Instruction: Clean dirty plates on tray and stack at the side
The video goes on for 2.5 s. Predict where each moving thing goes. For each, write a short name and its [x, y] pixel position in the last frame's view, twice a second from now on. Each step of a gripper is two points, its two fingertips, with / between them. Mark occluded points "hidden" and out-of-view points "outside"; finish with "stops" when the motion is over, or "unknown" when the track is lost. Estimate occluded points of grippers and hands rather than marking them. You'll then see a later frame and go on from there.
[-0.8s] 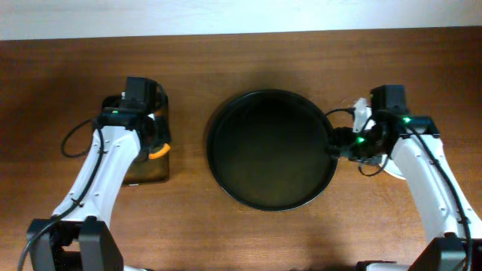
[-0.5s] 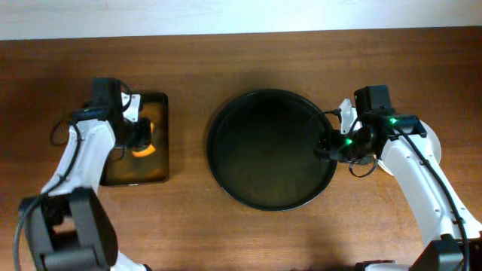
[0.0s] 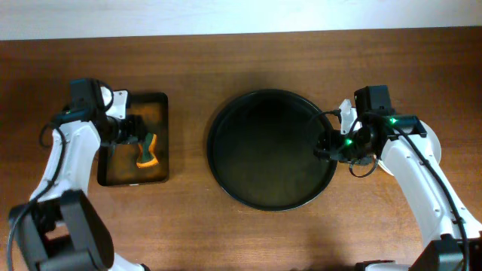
robot's left gripper: [128, 136]/[148, 134] [138, 180]/[174, 173] [121, 188]/[164, 188] [121, 188]/[164, 188] [121, 188]/[164, 188] [129, 168]/[171, 171]
robot's right gripper: [315, 152]/[338, 155] [320, 162]/[355, 165] [343, 165]/[384, 167] [350, 157]/[393, 154] [337, 167]/[376, 164] [337, 167]/[376, 164]

